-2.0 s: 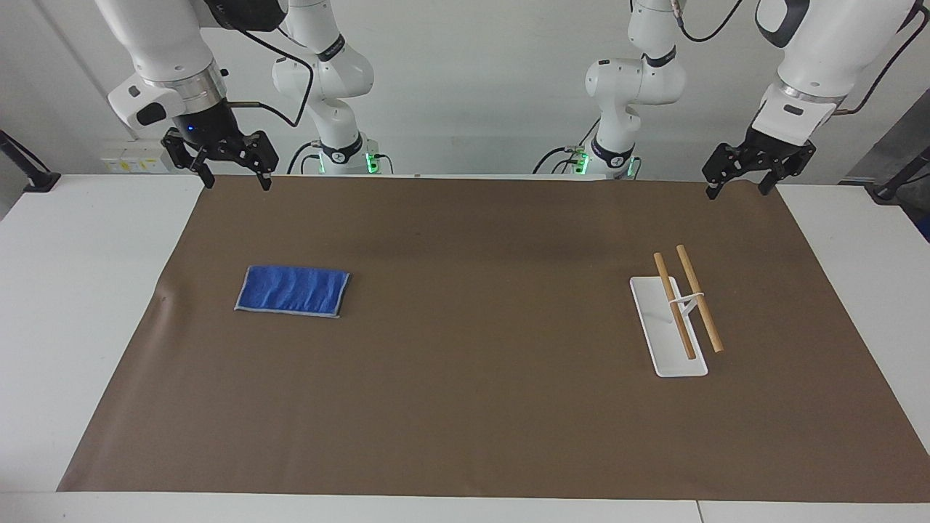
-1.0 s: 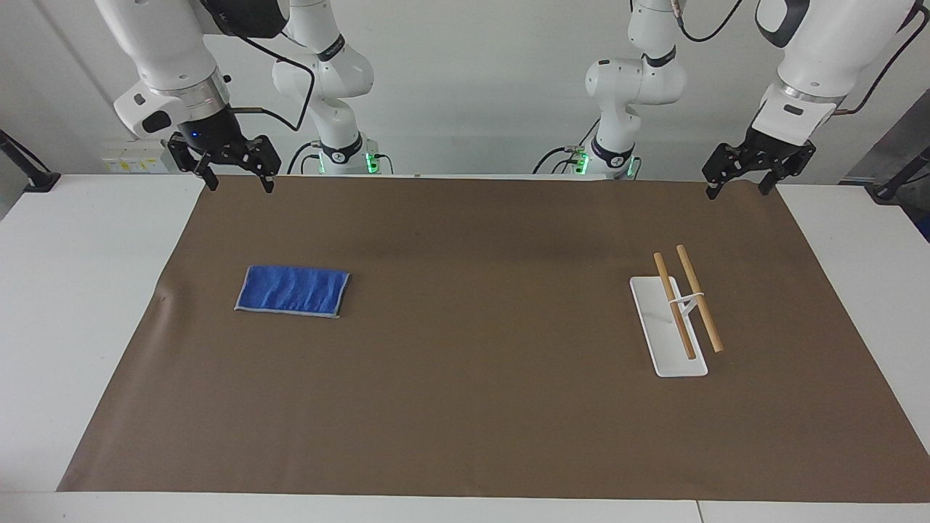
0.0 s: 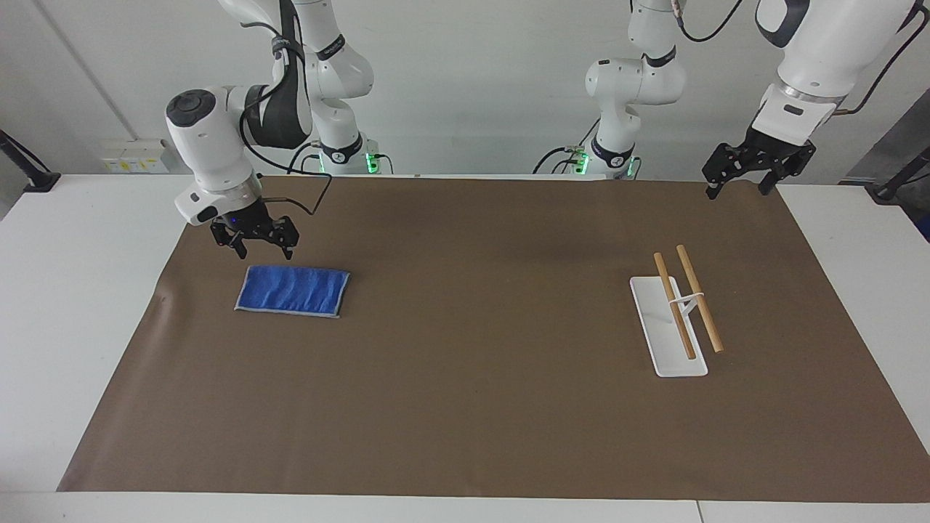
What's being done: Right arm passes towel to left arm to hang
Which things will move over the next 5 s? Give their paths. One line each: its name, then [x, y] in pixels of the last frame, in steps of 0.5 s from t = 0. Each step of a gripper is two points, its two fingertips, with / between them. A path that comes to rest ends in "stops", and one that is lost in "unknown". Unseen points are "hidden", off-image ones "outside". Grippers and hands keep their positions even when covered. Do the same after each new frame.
blue towel: [292, 291] [292, 291] [292, 291] [294, 291] [297, 293] [300, 296] [309, 272] [337, 251] [382, 240] [395, 241] [471, 244]
robot's left gripper: [711, 197]/[760, 193] [711, 197]/[760, 193] [711, 197]/[760, 193] [711, 197]/[760, 193] [711, 197]/[760, 193] [711, 197]/[761, 193] [711, 197]/[760, 193] [711, 197]/[760, 193] [709, 197]/[759, 193] [696, 215]/[729, 204] [649, 246]/[655, 230]
robot's right gripper: [246, 257]/[288, 257] [251, 283]/[289, 284] [258, 289]/[296, 290] [269, 291]/[292, 292] [281, 293]/[282, 293] [277, 290]/[278, 290] [290, 255]/[291, 255] [316, 232]/[317, 232] [363, 228]/[363, 228] [428, 233]/[428, 233] [471, 232]/[471, 233]

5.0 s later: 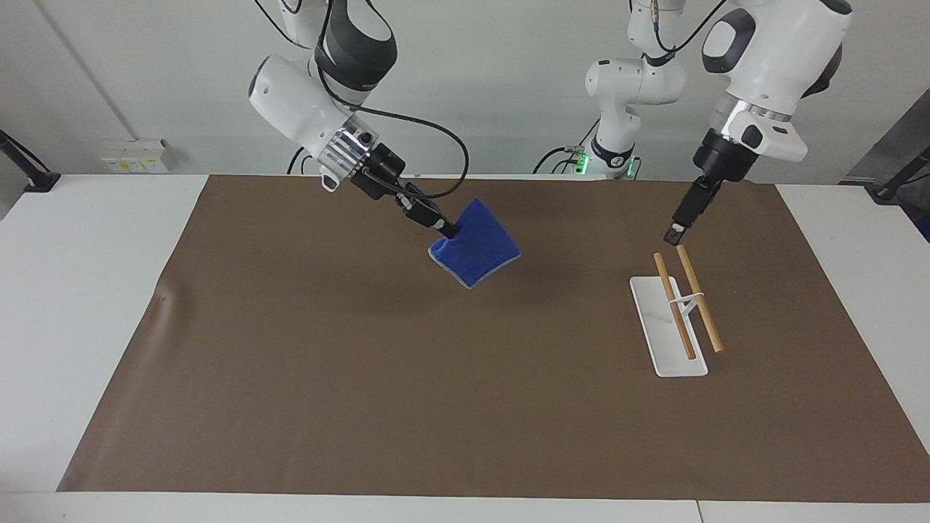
blue towel: [475, 244] [530, 251] [543, 243] [543, 243] [541, 243] [539, 245] [564, 260] [622, 292] [659, 303] [688, 304] [704, 302]
robot's left gripper: [647, 246]/[653, 229] [600, 233]/[601, 217] [573, 251]/[575, 234] [579, 255]/[579, 241] [576, 261]/[576, 254] [576, 260]/[576, 260] [588, 265]/[588, 265] [640, 280]/[640, 280] [717, 293]/[716, 292] [753, 292]/[753, 291] [768, 292]/[767, 291]
robot's right gripper: [472, 233]/[472, 233] [503, 243]/[503, 244] [517, 233]/[517, 234] [517, 233]/[517, 234] [517, 234]/[516, 234] [515, 235]/[514, 237] [494, 248]/[488, 255] [417, 287]/[430, 284] [351, 304]/[387, 300] [265, 292]/[311, 293] [204, 235]/[254, 241]

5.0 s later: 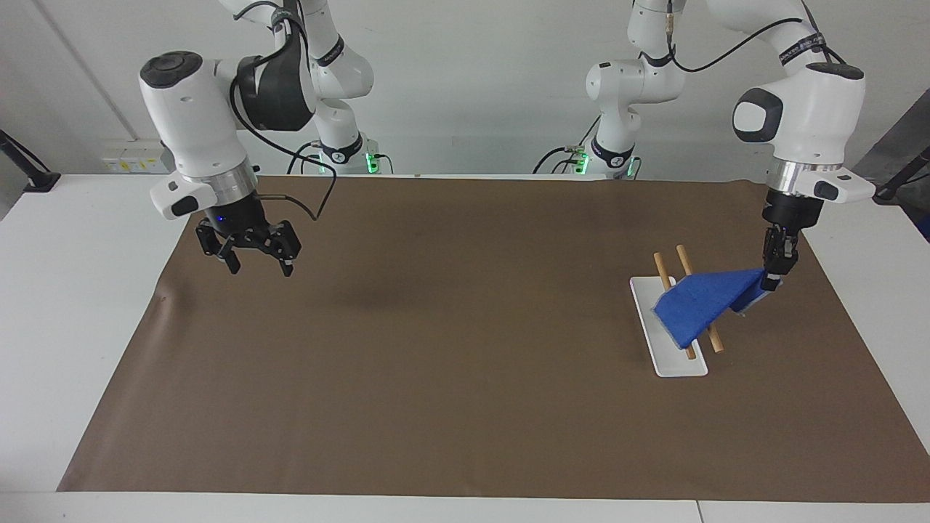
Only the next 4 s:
blue towel: [705, 302] [694, 309] [696, 311] [686, 311] stops
robot's left gripper: [767, 293]/[767, 292] [752, 319]/[752, 319] [763, 328]/[763, 316] [789, 325]/[791, 308] [785, 302]/[796, 285] [753, 232]/[772, 220] [750, 207]/[779, 202] [748, 203]/[781, 202] [738, 200]/[791, 198]
robot's right gripper: [202, 232]/[252, 238] [193, 189]/[242, 196] [203, 193]/[252, 200] [215, 192]/[264, 198] [225, 193]/[275, 198] [219, 192]/[267, 198] stops

